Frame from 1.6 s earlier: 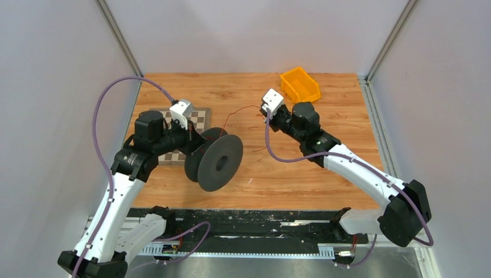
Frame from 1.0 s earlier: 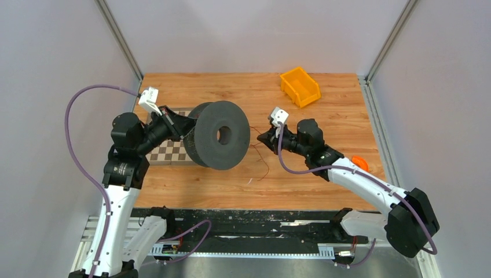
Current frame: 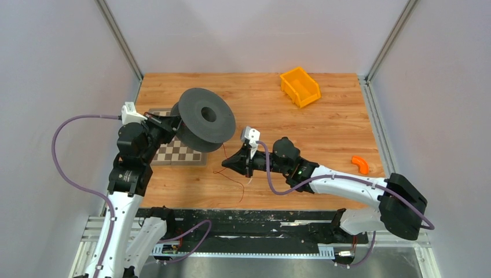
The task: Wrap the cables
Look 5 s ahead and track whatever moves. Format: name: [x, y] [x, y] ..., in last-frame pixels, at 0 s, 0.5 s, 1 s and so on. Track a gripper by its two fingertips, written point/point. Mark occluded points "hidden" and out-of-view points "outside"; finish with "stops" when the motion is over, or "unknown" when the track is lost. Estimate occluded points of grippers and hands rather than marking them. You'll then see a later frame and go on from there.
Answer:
dark grey cable spool: [203, 120] [201, 126] [200, 133] [199, 135] [202, 139] [203, 146] [203, 151] [207, 152] [215, 152] [222, 144] [221, 137]
thin red wire: [229, 174] [230, 175] [231, 176] [230, 162] [228, 149] [226, 144] [230, 140] [240, 139] [252, 148] [255, 156] [254, 154]
robot's left gripper: [180, 116]/[180, 116] [179, 118]/[179, 118] [191, 120]/[191, 120] [189, 121]/[189, 121] [195, 124]/[195, 124] [200, 129]/[200, 129] [200, 135]/[200, 135] [204, 137]/[204, 137] [204, 133]/[204, 133] [205, 127]/[205, 127] [202, 121]/[202, 121]
robot's right gripper: [222, 164]/[222, 163] [211, 156]/[211, 156] [217, 159]/[217, 158] [224, 158]/[225, 157] [238, 140]/[238, 140] [235, 135]/[236, 134] [230, 124]/[230, 124] [246, 120]/[246, 120] [250, 134]/[250, 134] [250, 143]/[250, 143] [249, 151]/[249, 151]

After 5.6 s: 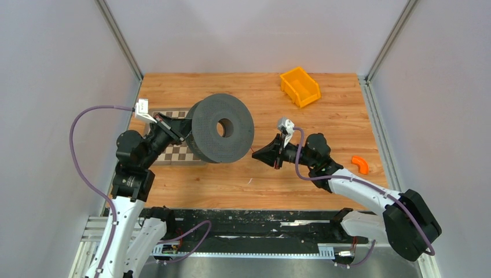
dark grey cable spool: [220, 128] [220, 126] [216, 124] [217, 125] [222, 129] [225, 133] [225, 134] [225, 134] [225, 132] [223, 123] [221, 118]
thin red wire: [252, 151] hidden hidden hidden hidden hidden hidden hidden hidden [252, 146] [239, 150]
robot's right gripper: [252, 155]/[252, 154] [250, 155]/[250, 155] [243, 154]/[243, 154] [251, 153]/[256, 148] [253, 142]/[260, 132] [242, 138]/[249, 123] [235, 129]/[239, 117] [233, 130]/[237, 118] [233, 119]/[233, 118] [244, 148]/[244, 147] [241, 147]/[241, 147]

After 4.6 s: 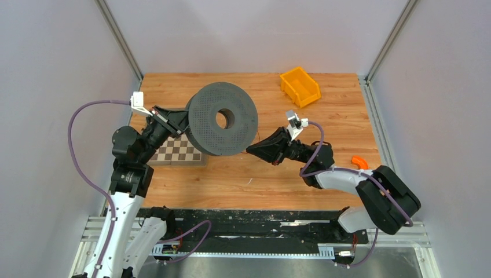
dark grey cable spool: [222, 120] [220, 118] [218, 115] [215, 113] [213, 111] [211, 111] [211, 111] [210, 110] [211, 111] [213, 113] [214, 114]
thin red wire: [252, 146] [235, 151] hidden hidden hidden hidden hidden hidden hidden hidden hidden
robot's right gripper: [247, 148]/[247, 148] [237, 145]/[237, 145] [226, 134]/[226, 134] [222, 126]/[222, 126] [215, 126]/[215, 126] [214, 125]/[214, 125] [216, 124]/[216, 124] [210, 126]/[210, 126] [213, 126]/[213, 127] [222, 126]/[224, 127] [227, 126]/[229, 127]

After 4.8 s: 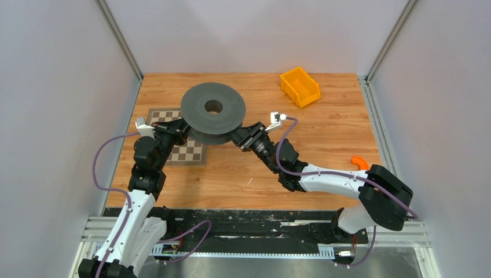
dark grey cable spool: [213, 114] [215, 115] [217, 116] [218, 117] [216, 114] [218, 117] [219, 118] [220, 119] [220, 118] [225, 121] [239, 125]
robot's left gripper: [193, 115]/[193, 115] [195, 116]/[195, 116] [197, 116]/[197, 116] [198, 117]/[198, 117] [198, 115]/[198, 115] [200, 117]/[200, 117] [200, 118]/[200, 118] [201, 118]/[201, 118] [201, 118]/[201, 118] [205, 119]/[205, 119] [222, 119]/[222, 119]
robot's right gripper: [225, 126]/[228, 127] [230, 127]/[233, 128] [236, 126]/[239, 127] [242, 129]/[246, 130] [250, 138]/[256, 137] [253, 136]/[260, 128] [247, 136]/[253, 128] [241, 131]/[248, 123] [244, 133]/[252, 125] [256, 158]/[262, 148] [273, 166]/[280, 152]

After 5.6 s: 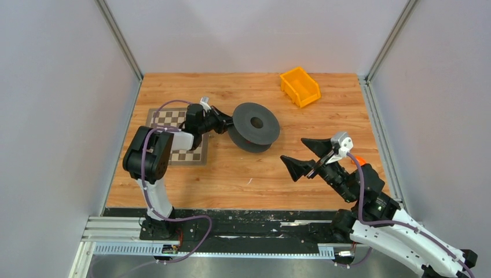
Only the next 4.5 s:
dark grey cable spool: [254, 127] [256, 132] [255, 133] [254, 133] [253, 135] [252, 135] [252, 136] [252, 138] stops
robot's left gripper: [239, 121]/[239, 121] [243, 123]/[243, 123] [242, 126]/[243, 126] [241, 129]/[242, 128] [239, 131]/[241, 129] [237, 132]/[240, 130] [233, 131]/[237, 128] [228, 132]/[232, 130] [222, 130]/[226, 128] [209, 110]/[224, 109]
robot's right gripper: [281, 156]/[300, 140] [284, 155]/[304, 141] [282, 156]/[302, 141] [282, 156]/[302, 142] [282, 156]/[302, 142] [280, 157]/[300, 142] [281, 157]/[301, 142] [281, 157]/[301, 142] [280, 156]/[300, 142] [286, 156]/[308, 151]

